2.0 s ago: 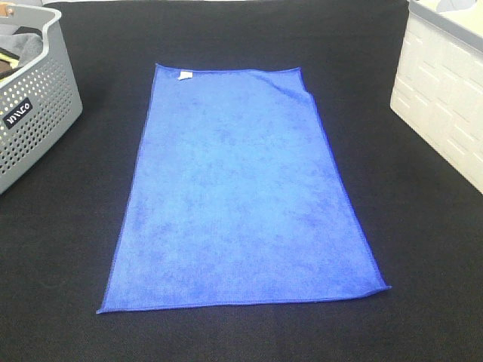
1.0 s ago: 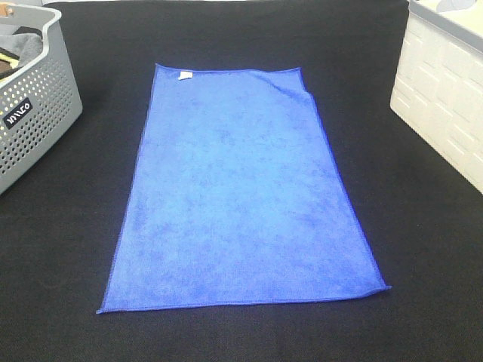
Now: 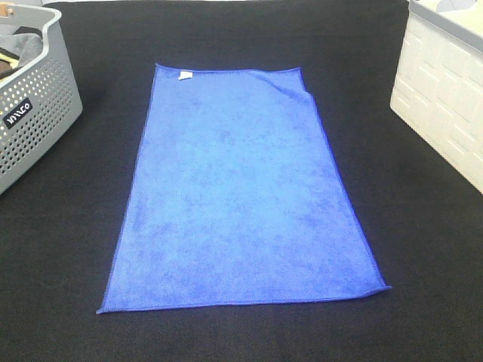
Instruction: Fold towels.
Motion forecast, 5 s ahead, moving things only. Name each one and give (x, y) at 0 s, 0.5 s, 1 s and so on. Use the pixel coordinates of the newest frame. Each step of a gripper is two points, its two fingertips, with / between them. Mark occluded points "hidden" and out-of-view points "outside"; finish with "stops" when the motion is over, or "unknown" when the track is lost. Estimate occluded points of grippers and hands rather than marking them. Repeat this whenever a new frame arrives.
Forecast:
left gripper: outside outside outside outside outside outside (61, 242)/(18, 270) (93, 246)/(54, 272) (136, 251)/(103, 274) (147, 260)/(126, 273) (146, 263)/(128, 273)
right gripper: outside outside outside outside outside outside (386, 262)/(454, 277) (360, 262)/(419, 276) (325, 262)/(371, 276) (313, 259)/(348, 272) (322, 256)/(371, 268)

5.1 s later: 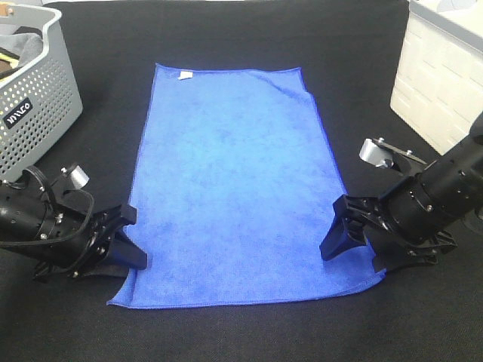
blue towel: (239, 197) (239, 197) (239, 197) (239, 196) (239, 196) (236, 195) (236, 200) (242, 237) (242, 215) (238, 167) (238, 142)
left gripper: (146, 263)/(128, 273) (146, 263)/(128, 273) (147, 264)/(129, 274) (148, 265)/(129, 274) (148, 265)/(130, 274) (143, 268)/(138, 274) (127, 277)/(124, 283) (96, 335)/(92, 344) (105, 269)/(102, 277) (129, 146)/(126, 152) (150, 85)/(146, 90)
right gripper: (323, 256)/(375, 268) (329, 256)/(374, 269) (330, 254)/(378, 267) (343, 246)/(396, 254) (323, 249)/(373, 260) (333, 260)/(338, 263) (346, 255)/(350, 261) (382, 337)/(387, 346) (366, 255)/(371, 263) (324, 138)/(329, 143) (305, 88)/(309, 92)

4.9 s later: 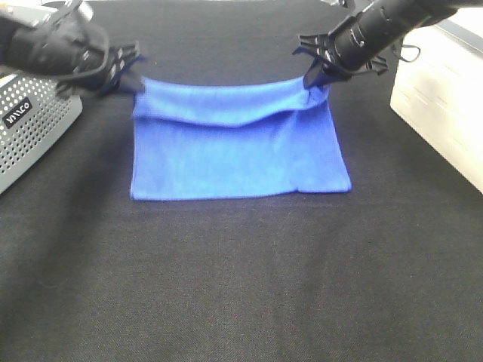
blue towel: (237, 142) (240, 142) (240, 143) (240, 143) (240, 143) (240, 143) (241, 143) (239, 147) (232, 188) (231, 174) (229, 157)
left gripper: (144, 87)/(141, 92) (167, 80)/(160, 86) (186, 77)/(156, 90) (167, 110)/(133, 127) (143, 136)/(102, 154) (165, 166)/(128, 181) (174, 164)/(146, 173) (158, 181)/(154, 183) (123, 221)/(118, 223) (125, 185)/(121, 188) (139, 134)/(131, 138)
right gripper: (305, 84)/(309, 87) (304, 100)/(309, 104) (291, 101)/(337, 106) (297, 126)/(347, 136) (311, 159)/(362, 169) (306, 163)/(353, 172) (300, 164)/(343, 171) (316, 179)/(321, 180) (341, 224)/(346, 226) (335, 184)/(340, 186) (317, 140)/(325, 142)

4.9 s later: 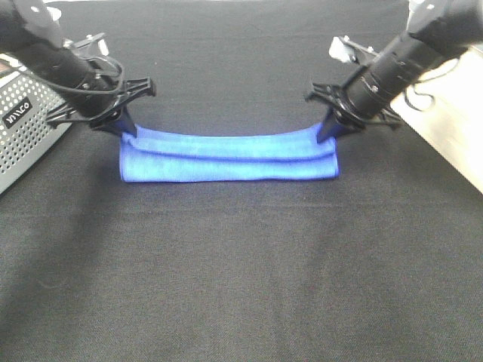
blue towel: (229, 157) (230, 158) (230, 158) (232, 158) (197, 149) (199, 142) (225, 149) (236, 155) (239, 156) stops
left gripper: (137, 134)/(132, 137) (156, 134)/(127, 143) (164, 143)/(125, 156) (163, 153)/(137, 162) (123, 124)/(117, 126) (158, 90)/(151, 92) (241, 103)/(217, 118) (260, 96)/(220, 121) (216, 78)/(172, 103) (195, 84)/(149, 106) (180, 58)/(129, 74)
right gripper: (318, 139)/(323, 141) (309, 145)/(340, 149) (304, 150)/(348, 157) (301, 152)/(352, 162) (301, 154)/(353, 164) (302, 148)/(355, 160) (307, 129)/(362, 141) (300, 108)/(355, 126) (236, 96)/(289, 122) (224, 110)/(266, 141) (257, 98)/(296, 132)

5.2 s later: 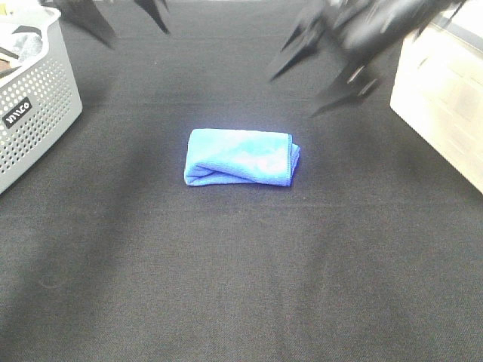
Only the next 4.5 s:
right gripper: (269, 78)/(312, 115) (371, 44)/(437, 57) outside outside outside outside outside outside outside outside

